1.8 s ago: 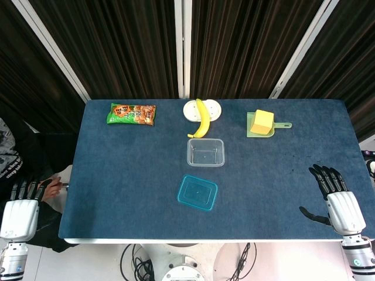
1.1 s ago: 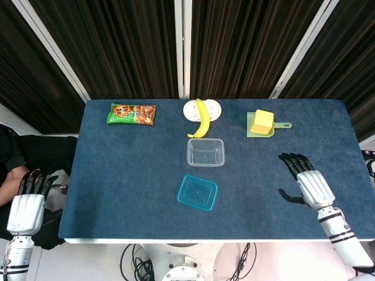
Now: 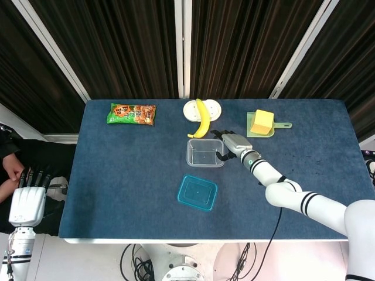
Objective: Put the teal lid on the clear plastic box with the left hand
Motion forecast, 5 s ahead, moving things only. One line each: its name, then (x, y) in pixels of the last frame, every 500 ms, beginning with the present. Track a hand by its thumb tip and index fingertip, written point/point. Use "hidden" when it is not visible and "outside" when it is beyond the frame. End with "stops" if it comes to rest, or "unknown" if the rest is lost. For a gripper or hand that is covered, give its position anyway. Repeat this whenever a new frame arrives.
teal lid: (197, 193) (197, 193) (197, 193) (197, 193) (197, 193) (197, 193) (197, 193) (197, 193) (198, 193) (188, 187) (191, 164)
left robot hand: (61, 207)/(50, 174) (64, 204)/(56, 175) (115, 201)/(129, 170) (161, 203)/(186, 174) (171, 204)/(195, 176) (178, 203)/(200, 176) (185, 202)/(204, 177) (190, 202)/(207, 179) (191, 202)/(208, 179) (174, 200)/(194, 171) (175, 176)/(198, 148)
right robot hand: (217, 152)/(211, 132) (224, 160)/(217, 139) (245, 156)/(241, 125) (292, 184)/(296, 153) (294, 188)/(299, 157) (296, 191)/(301, 160) (296, 192)/(301, 161) (296, 193)/(302, 162) (297, 194)/(303, 162) (295, 193)/(300, 162) (297, 195)/(304, 163)
human hand on the left: (18, 180)/(25, 184) (28, 182)/(33, 186) (41, 184)/(46, 190) (39, 182)/(43, 193) (39, 182)/(44, 193) (40, 182)/(45, 192) (40, 183)/(45, 192) (40, 183)/(44, 193) (40, 183)/(44, 193) (40, 183)/(43, 192) (42, 183)/(46, 190)
human hand on the right: (15, 179)/(23, 177) (22, 182)/(30, 182) (37, 183)/(47, 187) (13, 193)/(34, 190) (16, 192)/(39, 189) (17, 191)/(43, 188) stops

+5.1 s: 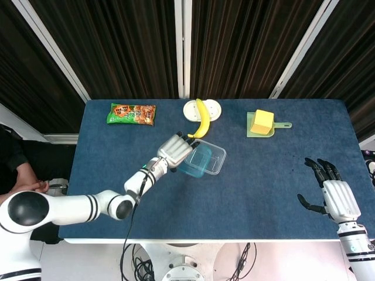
teal lid: (192, 159) (206, 158) stops
left robot hand: (176, 170)/(199, 143) (192, 169)/(215, 145) (192, 167)/(214, 143) (195, 167)/(216, 142) (195, 167)/(216, 144) (195, 168)/(216, 145) (187, 172)/(209, 146) (183, 173)/(203, 147) (180, 178)/(202, 152) (177, 183)/(199, 157) (176, 184)/(195, 161)
right robot hand: (298, 195)/(305, 163) (298, 193)/(305, 162) (299, 192)/(306, 162) (298, 192)/(305, 162) (297, 192)/(304, 161) (298, 193)/(305, 162) (295, 193)/(301, 162) (294, 194)/(301, 163) (293, 194)/(299, 163) (291, 194)/(297, 162) (290, 193)/(296, 162)
human hand on the left: (43, 183)/(46, 189) (41, 184)/(44, 193) (41, 184)/(46, 194) (43, 188)/(52, 198) (40, 183)/(50, 193) (30, 177)/(38, 185) (22, 176)/(30, 184) (17, 173)/(27, 181) (16, 174)/(24, 180) (13, 174)/(19, 179) (9, 175)/(14, 178)
human hand on the right: (15, 191)/(43, 188) (13, 192)/(43, 190) (13, 193)/(45, 190) (14, 193)/(49, 192) (32, 184)/(49, 184) (25, 180)/(40, 180) (18, 177)/(33, 180) (16, 175)/(30, 178) (13, 173)/(25, 176) (9, 172)/(19, 174) (6, 172)/(13, 172)

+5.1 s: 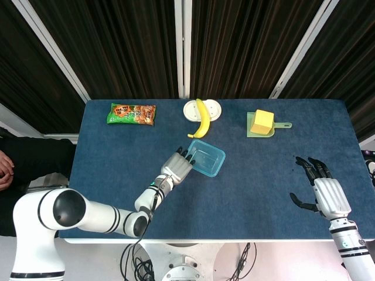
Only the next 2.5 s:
left robot hand: (177, 184)/(195, 162) (180, 187)/(201, 163) (196, 193)/(219, 172) (195, 192)/(216, 171) (166, 167)/(181, 135) (90, 166)/(83, 132)
right robot hand: (290, 193)/(296, 162) (291, 194)/(296, 162) (292, 194)/(298, 163) (293, 194)/(300, 163) (297, 193)/(303, 162) (304, 194)/(311, 160)

